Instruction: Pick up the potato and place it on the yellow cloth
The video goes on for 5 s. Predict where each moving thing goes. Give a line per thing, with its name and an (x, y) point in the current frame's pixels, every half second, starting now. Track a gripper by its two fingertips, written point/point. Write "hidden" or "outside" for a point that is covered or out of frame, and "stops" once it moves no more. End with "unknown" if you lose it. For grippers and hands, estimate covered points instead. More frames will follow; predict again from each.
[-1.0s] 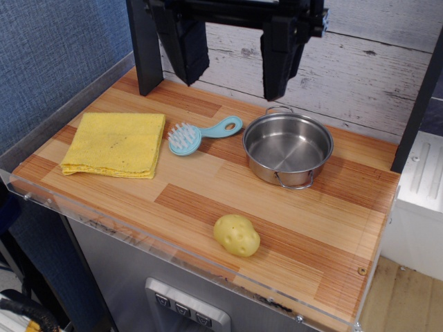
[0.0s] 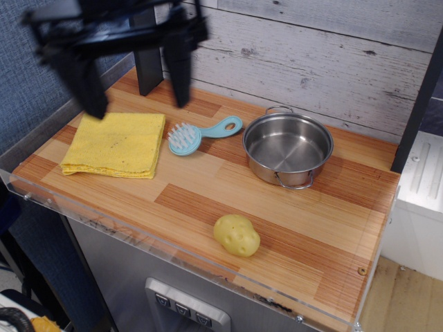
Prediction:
yellow potato: (237, 235) (237, 235) (237, 235) (217, 242) (213, 237) (209, 229) (199, 201) (168, 120) (116, 65) (106, 53) (130, 86)
black robot gripper: (99, 118)/(182, 106) (125, 185)/(194, 169) (172, 229)/(235, 216) (187, 255)/(243, 245) (192, 254)/(239, 246) (188, 246)/(232, 242) (176, 216)/(222, 216) (143, 132)/(190, 136) (94, 76)/(135, 78) (87, 63)/(123, 65) (113, 93)/(146, 96)

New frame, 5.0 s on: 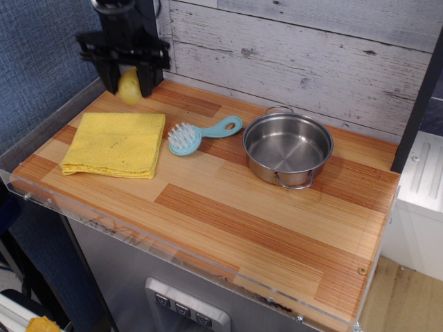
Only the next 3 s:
yellow potato: (130, 86) (143, 105) (147, 109) stops
black robot gripper: (113, 93)/(146, 96) (127, 113)/(159, 116) (129, 124)/(169, 128) (117, 106)/(161, 110) (84, 66)/(134, 71) (56, 29)/(112, 36) (50, 21)/(107, 29)

